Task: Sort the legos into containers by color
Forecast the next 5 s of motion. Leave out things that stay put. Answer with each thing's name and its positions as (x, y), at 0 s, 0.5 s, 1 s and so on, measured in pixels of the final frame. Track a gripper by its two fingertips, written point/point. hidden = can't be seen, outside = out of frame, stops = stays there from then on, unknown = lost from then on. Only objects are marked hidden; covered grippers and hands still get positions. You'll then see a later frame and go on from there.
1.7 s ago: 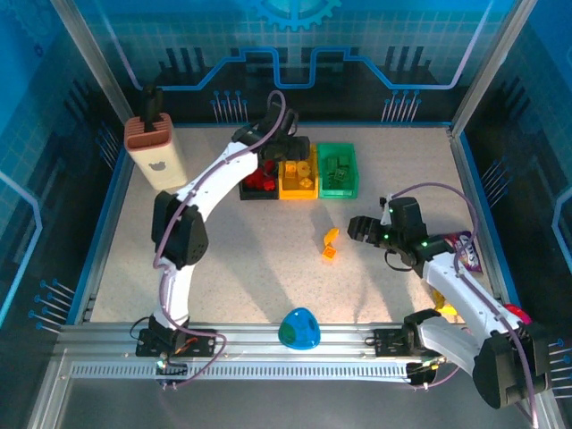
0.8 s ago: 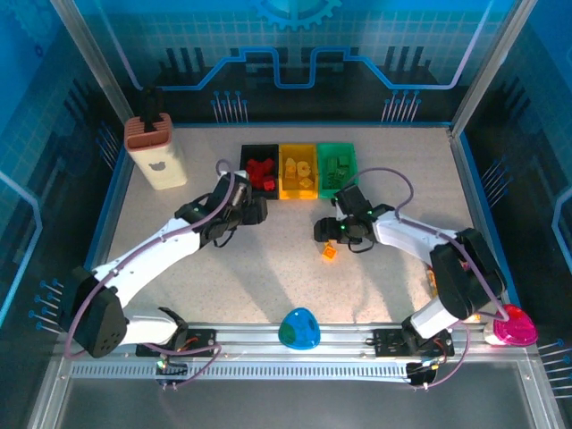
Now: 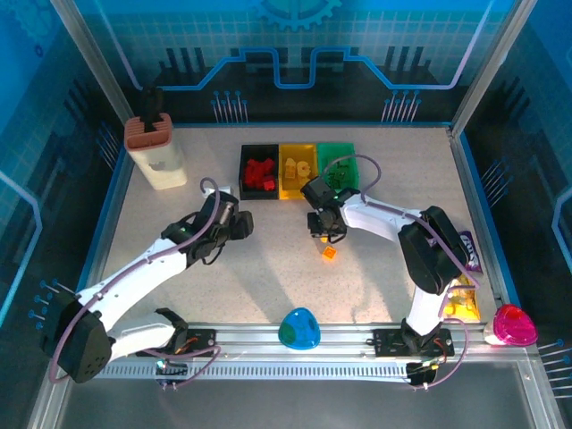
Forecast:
yellow curved lego brick: (328, 235) hidden (293, 180) hidden (294, 182) stops
robot's left gripper: (225, 222)/(246, 219) (222, 241)/(241, 237) (219, 250)/(238, 246) (219, 250)/(237, 246) (223, 249)/(241, 246) (224, 248)/(242, 245) (224, 250)/(243, 247) (224, 250)/(242, 247) (220, 250)/(239, 247) (216, 251)/(235, 247) (215, 249)/(234, 246)
robot's right gripper: (318, 231)/(325, 231) (301, 186)/(307, 185) (286, 172)/(294, 171) (291, 182)/(313, 179) (314, 238)/(340, 232) (313, 255)/(336, 251) (318, 259)/(331, 257) (310, 239)/(316, 238) (298, 181)/(304, 180) (286, 173)/(295, 172) (285, 176)/(298, 176)

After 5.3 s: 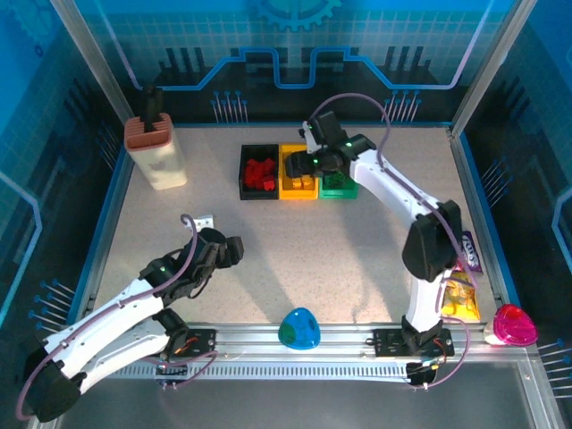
robot's left gripper: (208, 246)/(235, 242) (189, 228)/(222, 226) (171, 226)/(207, 225) (161, 240)/(197, 235) (160, 241)/(196, 235) (159, 240)/(195, 233) (157, 238)/(193, 231) (157, 234)/(193, 228) (157, 231)/(193, 224) (157, 230)/(192, 223) (163, 226)/(197, 220)
robot's right gripper: (290, 170)/(310, 168) (339, 192)/(372, 183) (373, 231)/(408, 225) (381, 240)/(416, 237) (380, 237)/(415, 235) (385, 229)/(421, 229) (390, 224)/(425, 226) (390, 220)/(425, 223) (388, 216)/(423, 219) (384, 214)/(419, 216) (381, 212)/(416, 213)

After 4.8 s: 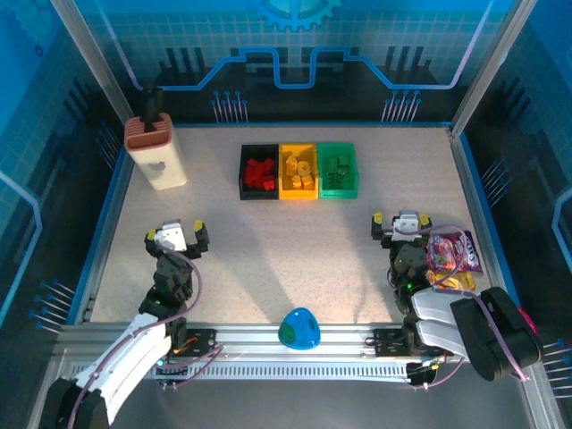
robot's left gripper: (159, 228)/(194, 221) (164, 221)/(198, 215) (166, 220)/(199, 214) (168, 216)/(201, 211) (184, 207)/(216, 207) (193, 206)/(224, 211) (193, 203)/(224, 207) (186, 195)/(215, 196) (187, 201)/(217, 201) stops
robot's right gripper: (383, 212)/(417, 213) (381, 211)/(416, 212) (380, 213)/(414, 213) (384, 210)/(417, 212) (367, 209)/(399, 205) (372, 195)/(403, 192) (376, 196)/(408, 195) (376, 198)/(407, 196) (370, 200)/(400, 196) stops

